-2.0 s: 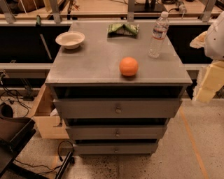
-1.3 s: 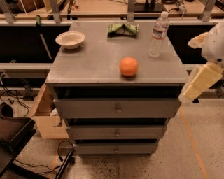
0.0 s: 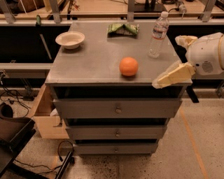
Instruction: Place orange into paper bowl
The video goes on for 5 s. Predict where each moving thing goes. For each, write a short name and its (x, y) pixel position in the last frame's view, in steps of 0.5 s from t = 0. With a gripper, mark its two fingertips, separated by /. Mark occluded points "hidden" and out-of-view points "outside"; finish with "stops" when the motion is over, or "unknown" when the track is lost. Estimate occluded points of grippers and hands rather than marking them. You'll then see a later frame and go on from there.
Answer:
orange: (129, 66) (129, 66) (129, 66) (129, 66) (128, 67) (127, 68) (126, 69) (126, 69) (125, 69) stops
robot gripper with yellow fingers: (154, 85)/(176, 40) (145, 81)/(167, 40) (136, 78)/(158, 41) (130, 78)/(150, 44) (125, 77)/(142, 49) (122, 75)/(134, 53) (118, 73)/(126, 58) (118, 73)/(125, 58) (117, 73)/(125, 57) (116, 72)/(124, 57) (115, 73)/(123, 58)

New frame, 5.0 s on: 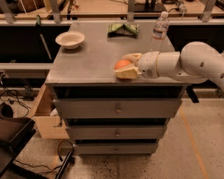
orange: (124, 69) (125, 70) (125, 70) (124, 70) (124, 71) (123, 71) (117, 62) (107, 32) (98, 1) (87, 2) (83, 8)
robot gripper with yellow fingers: (115, 73)/(123, 58) (114, 81)/(130, 52) (113, 84)/(131, 51) (113, 80)/(125, 58) (114, 79)/(123, 61) (114, 78)/(122, 61) (107, 69)/(117, 53) (97, 39)/(107, 25) (86, 5)/(97, 0) (74, 4)/(86, 0) (71, 9)/(82, 2)

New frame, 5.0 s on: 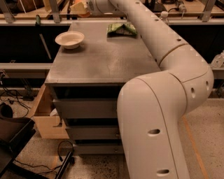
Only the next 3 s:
orange: (83, 8) (81, 16) (77, 22) (73, 28) (71, 30) (71, 32) (72, 37)
robot gripper with yellow fingers: (71, 9)/(82, 2) (70, 17)/(80, 10) (68, 24)/(77, 17) (63, 30)/(73, 23) (61, 33)/(71, 25) (60, 33)/(70, 26) (58, 35)/(70, 26)

